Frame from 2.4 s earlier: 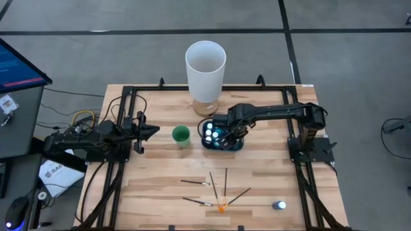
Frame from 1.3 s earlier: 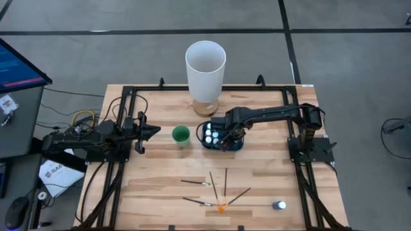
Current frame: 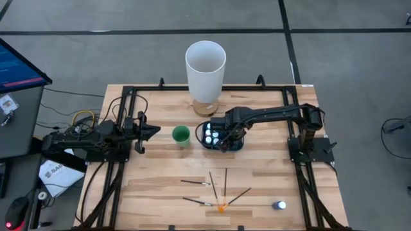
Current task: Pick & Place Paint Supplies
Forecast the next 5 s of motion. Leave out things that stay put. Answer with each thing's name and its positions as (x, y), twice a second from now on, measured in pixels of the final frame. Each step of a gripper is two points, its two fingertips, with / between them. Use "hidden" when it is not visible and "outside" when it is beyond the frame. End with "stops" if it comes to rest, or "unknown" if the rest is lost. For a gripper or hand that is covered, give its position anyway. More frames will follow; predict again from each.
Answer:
robot's right gripper: (230, 143)/(235, 139) (246, 162)/(251, 157) (277, 199)/(286, 198) (281, 206)/(294, 204) (278, 209)/(290, 207) (277, 209)/(287, 207) (280, 205)/(286, 204) (255, 178)/(259, 176) (241, 143)/(245, 140) (241, 144)/(245, 141) (236, 146)/(239, 142)

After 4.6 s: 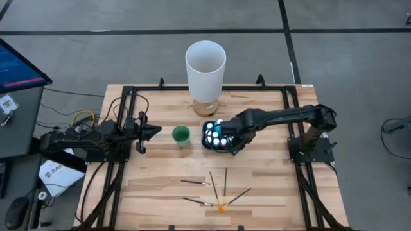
robot's right gripper: (240, 144)/(243, 141) (234, 146)/(237, 142) (232, 145)/(235, 141) (231, 144)/(234, 140) (231, 145)/(234, 141) (230, 145)/(234, 141) (234, 146)/(239, 139) (243, 134)/(249, 127) (266, 117)/(270, 110) (261, 131)/(261, 125) (261, 139)/(261, 135)

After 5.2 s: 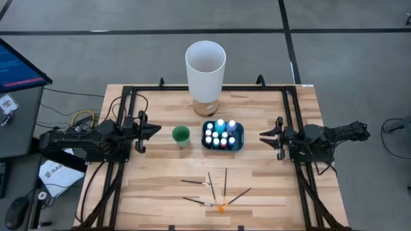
robot's left gripper: (161, 127)/(161, 128) (161, 127)/(161, 127) (153, 113)/(153, 113) (175, 126)/(174, 132) (201, 148)/(201, 156) (206, 159)/(205, 166) (207, 167)/(207, 174) (210, 177)/(210, 184) (210, 182)/(210, 190) (210, 181)/(210, 188) (210, 184)/(210, 184)

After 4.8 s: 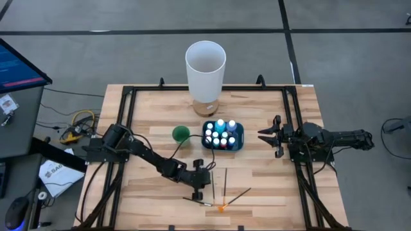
black-handled paintbrush: hidden hidden hidden (183, 145) (174, 130) (180, 129) (185, 131) (186, 132) (185, 132) (181, 137) (180, 137)
robot's left gripper: (210, 183)/(210, 184) (211, 182)/(211, 182) (214, 167)/(214, 167) (185, 134)/(185, 134) (178, 121)/(178, 121) (185, 121)/(185, 121) (191, 123)/(191, 123) (192, 125)/(192, 126) (192, 124)/(193, 126) (190, 126)/(191, 131) (200, 149)/(200, 155)

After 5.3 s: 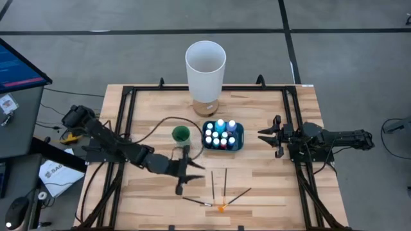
black-handled paintbrush: (199, 202) (199, 202) hidden hidden hidden hidden hidden hidden hidden (192, 171) (176, 142)
robot's left gripper: (206, 169)/(205, 176) (213, 187)/(211, 193) (215, 197)/(213, 203) (217, 204)/(216, 210) (215, 205)/(214, 210) (213, 203)/(212, 208) (213, 202)/(212, 207) (211, 205)/(211, 205) (214, 200)/(214, 200) (200, 168)/(200, 168) (180, 131)/(180, 131)

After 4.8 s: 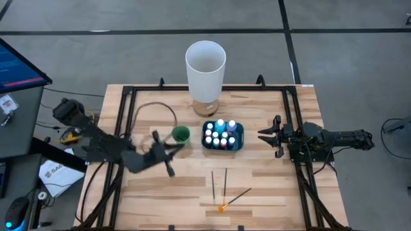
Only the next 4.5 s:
black-handled paintbrush: (177, 151) (174, 130) (183, 128) (184, 129) (185, 130) hidden (183, 133) stops
robot's left gripper: (185, 144)/(185, 144) (179, 123)/(179, 123) (189, 121)/(189, 121) (195, 123)/(195, 123) (196, 122)/(196, 123) (196, 129)/(198, 134) (207, 166)/(206, 173) (216, 190)/(214, 195) (218, 203)/(215, 208) (219, 205)/(215, 209)

